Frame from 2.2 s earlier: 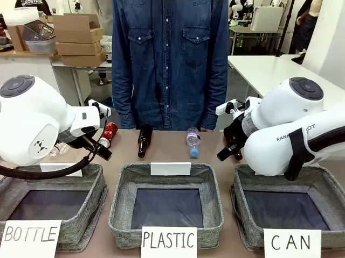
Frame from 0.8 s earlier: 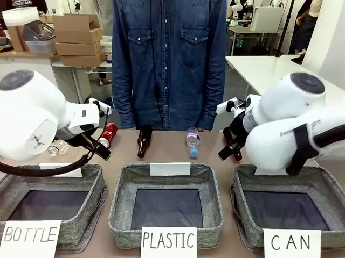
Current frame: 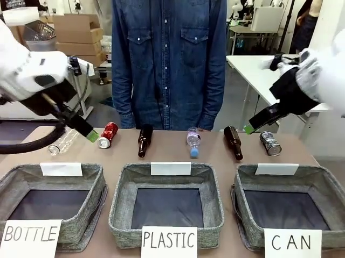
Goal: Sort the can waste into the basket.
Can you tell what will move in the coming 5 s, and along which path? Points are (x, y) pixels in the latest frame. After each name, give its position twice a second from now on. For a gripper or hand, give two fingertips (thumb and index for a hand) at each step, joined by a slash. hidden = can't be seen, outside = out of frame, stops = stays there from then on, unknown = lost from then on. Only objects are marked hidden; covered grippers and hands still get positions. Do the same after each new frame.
large clear plastic bottle: (66, 134) (66, 134) (66, 134) (76, 128) (85, 122) (110, 105) (161, 59) (162, 71) (165, 140) (168, 203) (169, 204)
hand on the left: outside outside (141, 128)/(136, 132) (130, 120)/(117, 126) (120, 113)/(98, 119) (120, 95)/(105, 106) (146, 55)/(174, 72) (148, 65)/(170, 85) (158, 114)/(165, 153) (164, 158)/(175, 190) (156, 136)/(159, 159)
hand on the right: (198, 131)/(202, 135) outside outside outside outside outside outside outside (204, 131)/(207, 136) (208, 130)/(211, 134) (207, 131)/(210, 135)
robot's left gripper: (93, 138)/(77, 125) (11, 112)/(30, 117) outside/(1, 96) outside outside stops
robot's right gripper: (266, 122)/(246, 129) (297, 117)/(298, 99) (330, 102)/(344, 67) (327, 105)/(341, 72) (314, 117)/(310, 94) (312, 130)/(292, 122) (313, 129)/(293, 121) (293, 137)/(272, 132) (283, 144)/(263, 141) (279, 145)/(259, 141) (268, 144)/(262, 143)

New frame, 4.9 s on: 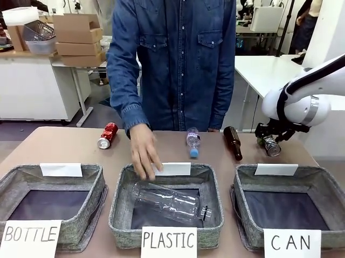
black and silver can: (270, 144) (269, 144) (270, 144) (287, 131) (325, 131) (330, 161) (307, 174) (266, 193) stops
brown glass bottle: (232, 142) (232, 142) (232, 142) (232, 142) (232, 142) (232, 142) (223, 132) (206, 114) (164, 49) (168, 37) (167, 37)
hand on the left: (156, 143)/(161, 170) (156, 110)/(152, 114) (128, 130)/(125, 135) outside outside (139, 130)/(135, 135) (139, 129)/(135, 135) (138, 129)/(134, 134) (139, 128)/(135, 133) (146, 104)/(141, 112) (149, 32)/(148, 47)
hand on the right: (208, 131)/(211, 135) (203, 131)/(206, 135) (190, 131)/(194, 136) (188, 131)/(192, 136) outside (207, 120)/(208, 125) (213, 116)/(222, 127) (198, 110)/(211, 121) (169, 48)/(153, 58) (177, 34)/(153, 36) (179, 41)/(154, 46)
robot's right gripper: (266, 144)/(265, 144) (269, 145)/(262, 143) (270, 145)/(262, 143) (286, 127)/(277, 125) (320, 134)/(311, 131) (326, 166)/(324, 169) (334, 162)/(331, 169) (335, 160)/(332, 167) (331, 158)/(330, 162) (333, 110)/outside (337, 87)/outside

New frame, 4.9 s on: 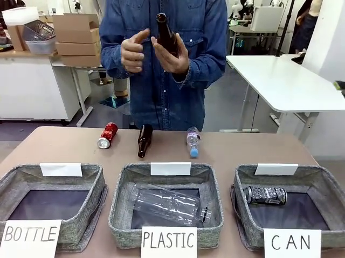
brown glass bottle: (168, 37) (163, 35) (122, 34) (55, 149) (46, 203) stops
hand on the left: (148, 31)/(142, 48) (154, 34)/(173, 42) (129, 23)/(133, 46) (72, 146)/(44, 160) (64, 188)/(40, 204) (87, 139)/(70, 152) (117, 132)/(109, 140) outside (130, 130)/(127, 135) (144, 121)/(142, 127) (153, 127)/(142, 133)
hand on the right: (177, 34)/(153, 38) (186, 66)/(161, 78) (201, 130)/(205, 134) (200, 129)/(204, 132) (201, 129)/(205, 132) (198, 129)/(202, 133) (193, 129)/(197, 134) (190, 129)/(195, 134) (191, 130)/(196, 134) (196, 130)/(200, 135) (197, 131)/(201, 135)
robot's left gripper: outside outside outside outside outside outside outside (51, 125)/(40, 118) (56, 119)/(41, 114) (91, 125)/(71, 125) (94, 127)/(76, 130)

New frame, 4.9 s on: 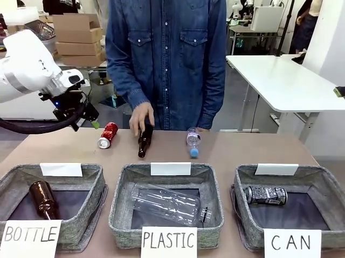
brown glass bottle: (144, 140) (144, 140) (141, 108) (137, 76) (107, 98) (62, 175) (67, 189) (71, 198) stops
hand on the left: (153, 125)/(143, 132) (154, 135)/(140, 140) (152, 105)/(136, 108) (150, 75)/(132, 75) (117, 92)/(97, 100) (72, 160)/(53, 178) (81, 157)/(70, 171) (118, 123)/(117, 132) outside outside (133, 130)/(129, 135)
hand on the right: (197, 131)/(201, 135) (197, 131)/(201, 135) outside outside outside (198, 130)/(202, 135) (197, 130)/(201, 135) (195, 131)/(198, 135) (189, 131)/(194, 137) (188, 131)/(193, 137) (194, 129)/(199, 134)
robot's left gripper: (97, 128)/(78, 130) (49, 104)/(33, 112) (19, 101)/(4, 116) (20, 102)/(7, 117) outside outside outside outside (15, 104)/(6, 116) (83, 127)/(66, 131) (114, 138)/(96, 138)

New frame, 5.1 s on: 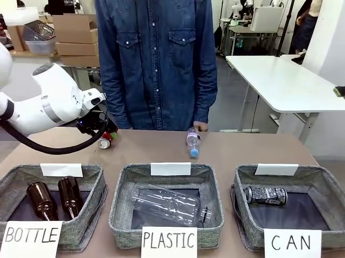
red can: (107, 135) (107, 135) (107, 135) (106, 135) (104, 134) (61, 113) hidden hidden (20, 130) (118, 170) (200, 181)
small plastic bottle with blue cap: (193, 142) (192, 142) (172, 97) (169, 55) (171, 66) (146, 183) (156, 220) (161, 222) stops
hand on the right: (195, 129)/(200, 133) (186, 140)/(199, 143) (172, 84)/(169, 108) (178, 47)/(156, 58) (180, 58)/(158, 71) (157, 170)/(136, 182) (157, 197)/(138, 222) (175, 135)/(168, 149) (185, 111)/(188, 117) (191, 129)/(195, 134) (191, 128)/(195, 133)
robot's left gripper: (115, 137)/(97, 137) (114, 136)/(96, 135) (112, 138)/(103, 137) (113, 140)/(104, 139) (109, 139)/(101, 138) (67, 118)/(59, 118) outside outside outside/(4, 146) (114, 182)/(121, 172) (197, 196)/(196, 185)
robot's right gripper: (338, 91)/outside (338, 91)/outside (338, 91)/outside (338, 91)/outside (338, 91)/outside (338, 91)/outside (338, 91)/outside (338, 91)/outside (338, 91)/outside outside outside

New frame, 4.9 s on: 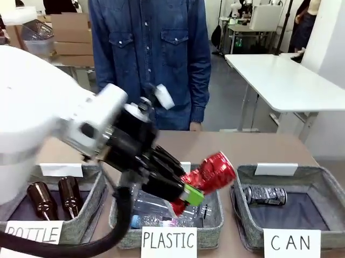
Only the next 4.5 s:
red can: (201, 184) (197, 170) (256, 161) (263, 179) (271, 196) (278, 214) stops
hand on the right: (190, 128)/(194, 133) (193, 130)/(197, 134) outside outside outside outside outside (200, 130)/(204, 134) stops
robot's left gripper: (198, 197)/(196, 186) (197, 183)/(196, 172) (257, 175)/(253, 164) (286, 211)/(281, 193) (286, 203)/(279, 180) (282, 199)/(274, 171) (220, 165)/(211, 153) (103, 85)/(101, 106) (16, 37)/(36, 73) (34, 46)/(49, 80)
robot's right gripper: outside outside outside outside outside outside outside outside (292, 113)/(307, 80) (289, 116)/(307, 81)

